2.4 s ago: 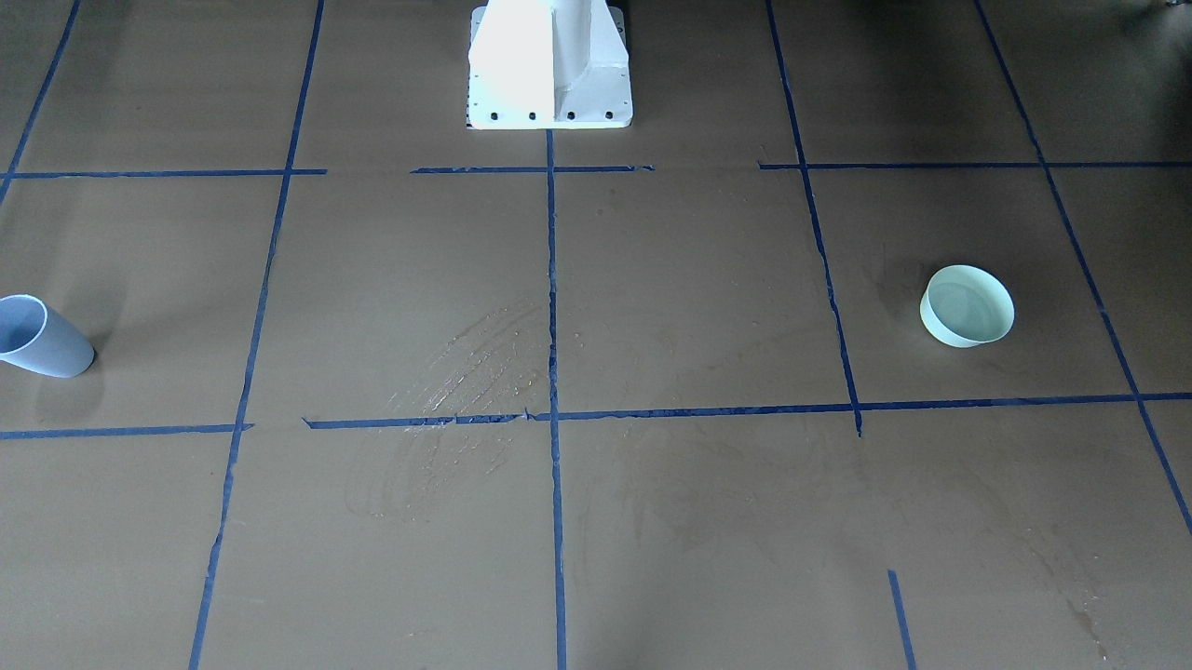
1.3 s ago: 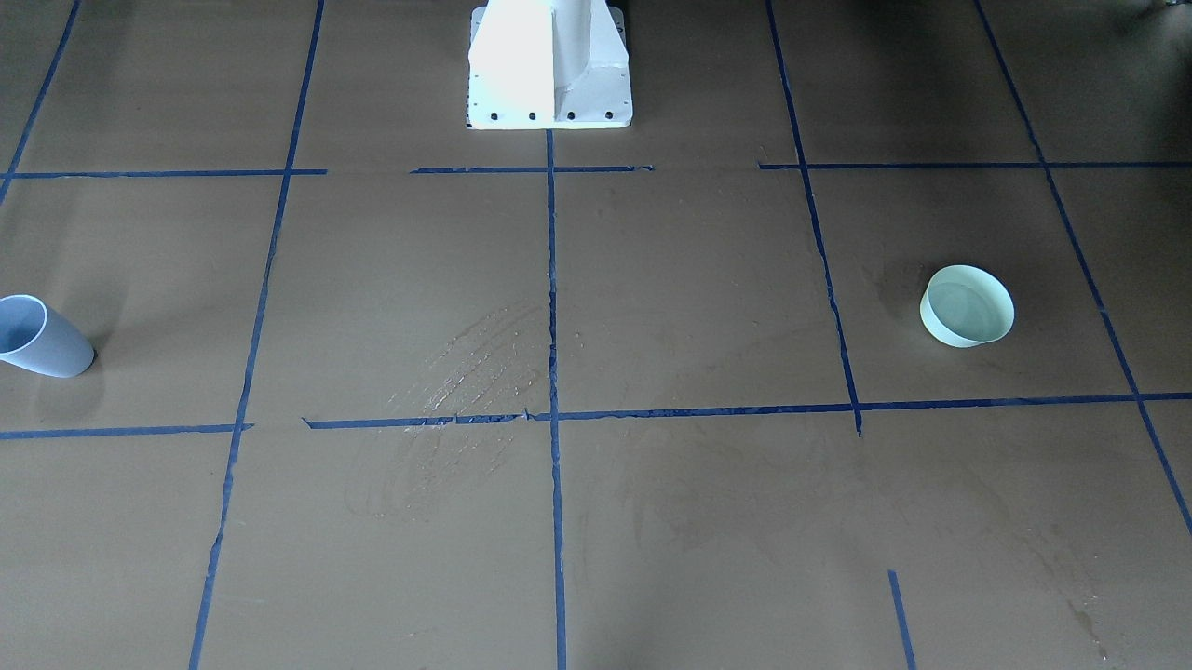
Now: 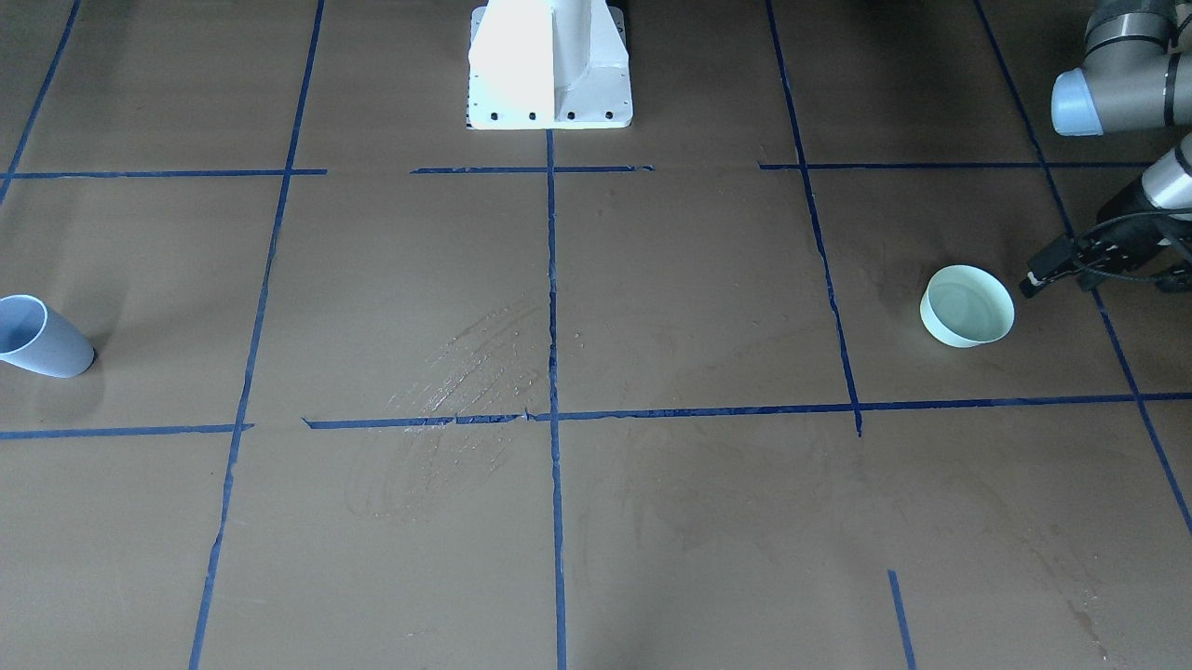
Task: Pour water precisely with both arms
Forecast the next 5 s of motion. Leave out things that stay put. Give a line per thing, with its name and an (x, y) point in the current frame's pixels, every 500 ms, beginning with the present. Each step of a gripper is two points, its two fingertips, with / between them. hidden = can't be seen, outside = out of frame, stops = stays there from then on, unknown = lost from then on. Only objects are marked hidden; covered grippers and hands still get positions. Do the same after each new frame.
pale green bowl: (967, 305) (967, 305) (967, 305) (965, 308) (920, 312) (849, 318) (755, 322) (635, 322) (603, 322) (570, 322) (557, 322)
robot's left gripper: (1073, 289)/(1019, 295) (1035, 300)/(984, 306) (1020, 303)/(973, 308) (993, 310)/(986, 310) (976, 302)/(975, 302) (928, 306)/(926, 306) (784, 328)/(783, 328) (643, 312)/(641, 312) (586, 309)/(584, 309) (591, 316)/(589, 316) (601, 314)/(581, 319)

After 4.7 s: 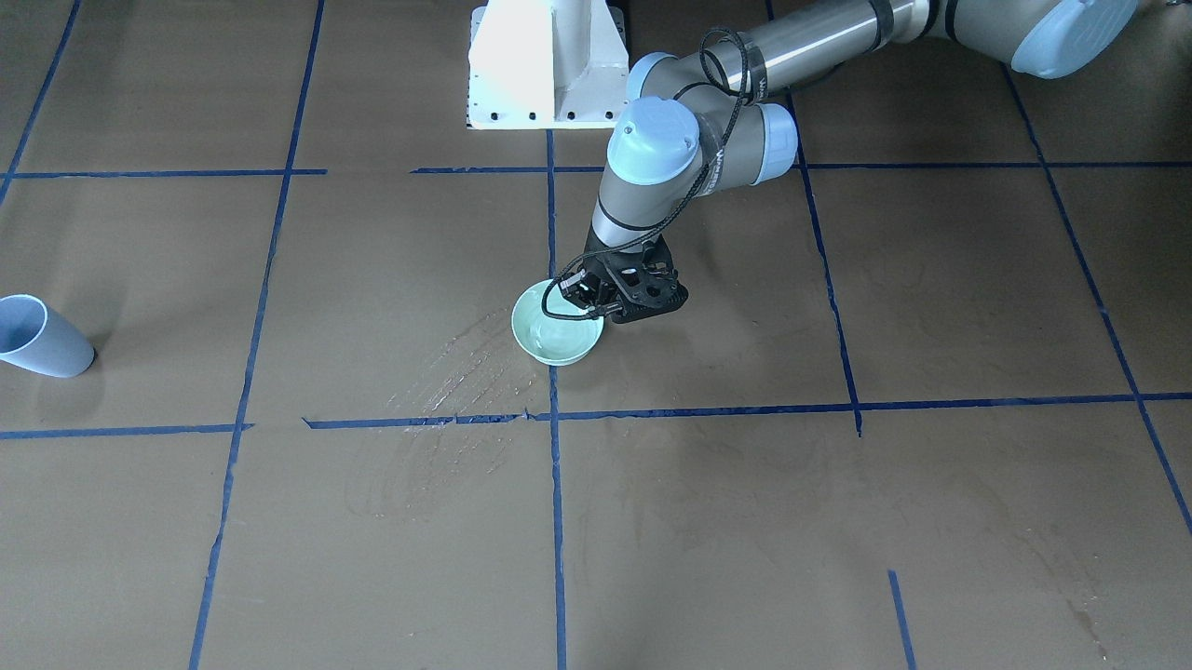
robot's left gripper: (593, 316)/(588, 317) (614, 311)/(573, 321) (696, 298)/(634, 308) (828, 284)/(759, 284) (844, 281)/(774, 282) (836, 280)/(766, 282) stops
robot's right gripper: outside outside outside outside outside (37, 207)/outside (36, 209)/outside (46, 240)/outside (79, 270)/(5, 269) (92, 293)/(19, 288) (101, 322)/(29, 315)

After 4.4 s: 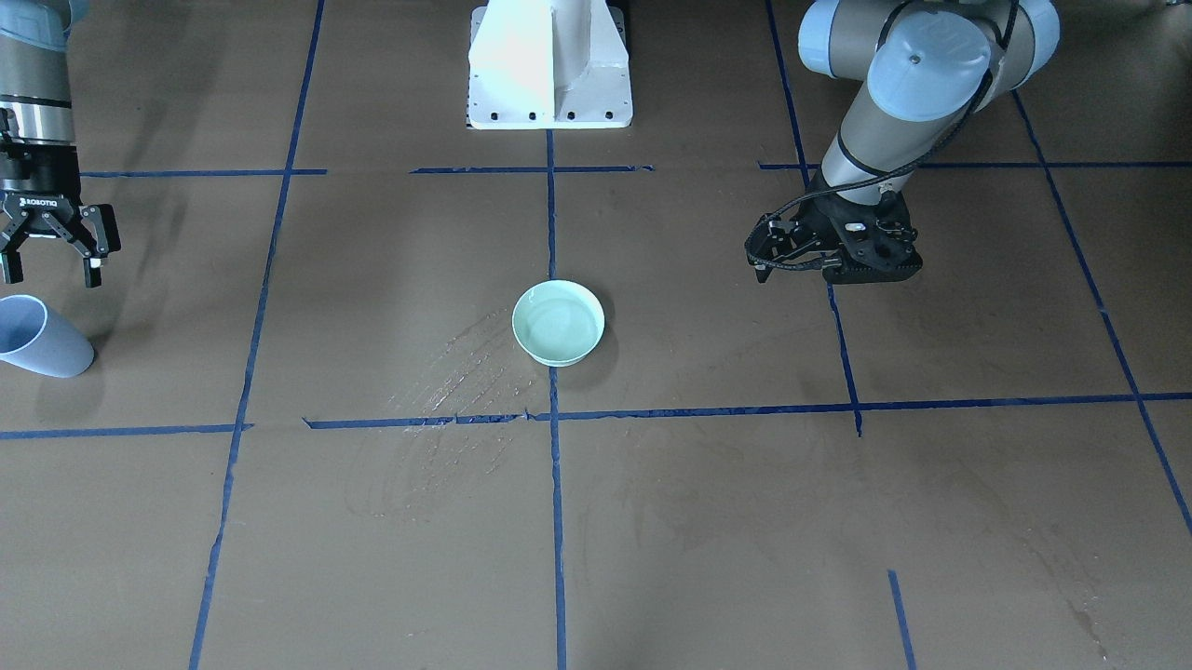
light blue cup: (41, 337) (41, 337) (41, 337) (41, 339) (39, 342) (36, 345) (34, 347) (33, 347) (36, 347) (50, 344) (65, 340)
robot's right gripper: (92, 285)/(19, 281) (98, 317)/(26, 310) (104, 326)/(32, 319) (110, 334)/(36, 327) (87, 339)/(12, 330) (69, 350)/outside (82, 360)/(7, 349) (66, 366)/outside (58, 369)/outside (52, 369)/outside (80, 362)/(3, 352)

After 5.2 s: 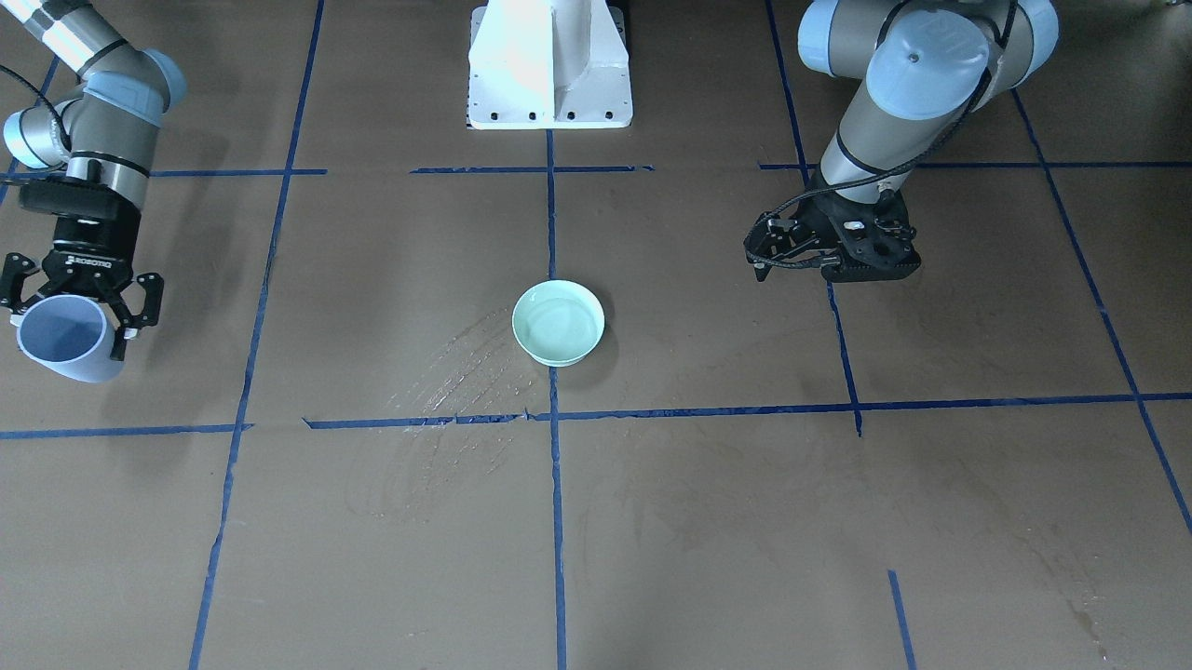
light blue cup: (71, 339) (174, 327) (277, 315) (380, 304) (417, 303) (453, 302) (478, 300) (477, 296) stops
robot's right gripper: (112, 360)/(31, 352) (207, 367)/(126, 364) (288, 345)/(210, 344) (408, 326)/(337, 324) (466, 314)/(408, 309) (482, 318)/(434, 311) (501, 322)/(461, 312) (498, 316)/(471, 302) (490, 317)/(473, 301) stops

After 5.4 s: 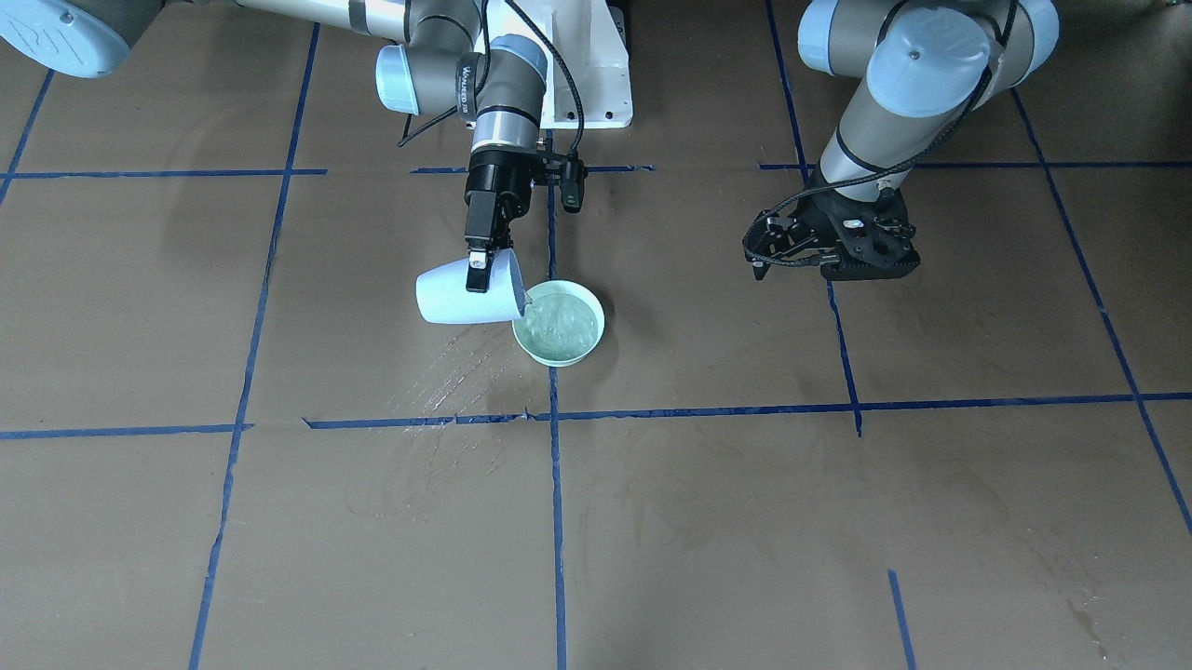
light blue cup: (471, 289) (474, 285) (481, 278) (492, 270) (504, 261) (410, 273) (260, 284) (138, 291) (56, 311) (11, 334) (3, 344)
robot's right gripper: (485, 314)/(474, 296) (486, 313)/(475, 294) (495, 302)/(479, 282) (524, 290)/(486, 278) (533, 281)/(473, 283) (451, 294)/(380, 301) (307, 307)/(228, 310) (178, 316)/(94, 313) (98, 329)/(21, 325) (29, 354)/outside (21, 363)/outside

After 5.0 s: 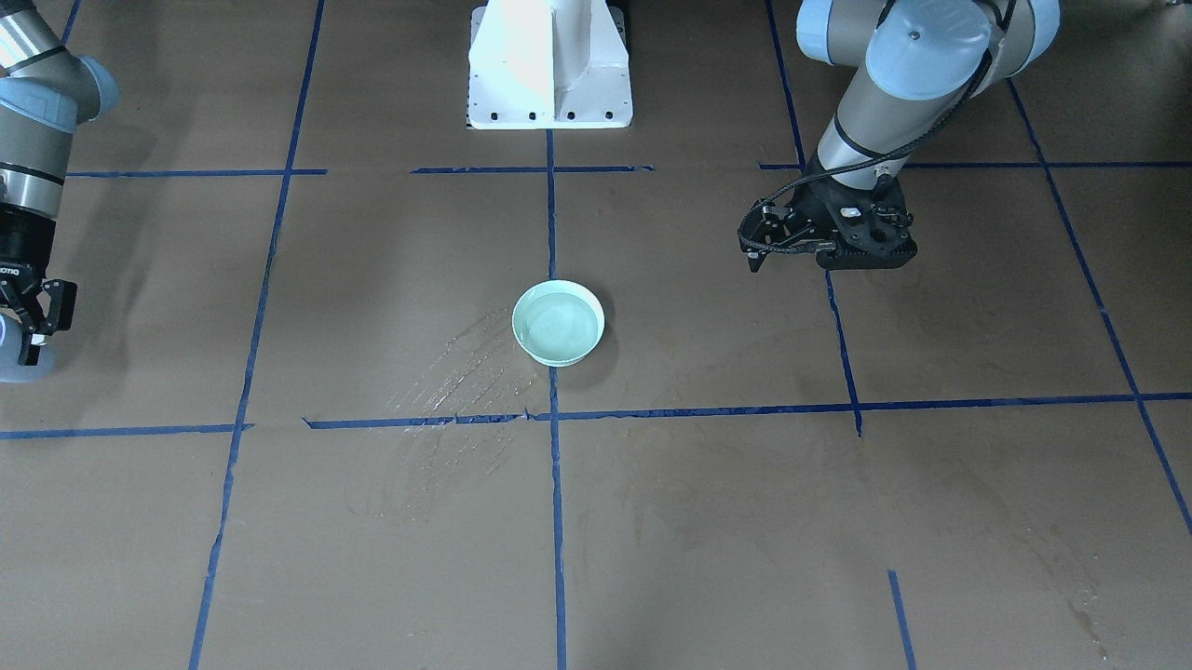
light blue cup: (2, 344) (14, 345) (25, 346) (37, 346) stops
robot's right gripper: (24, 363)/outside (52, 362)/outside (64, 363)/outside (67, 365)/(0, 359) (71, 361)/outside (66, 360)/outside (50, 353)/outside (45, 344)/outside (34, 344)/outside outside outside

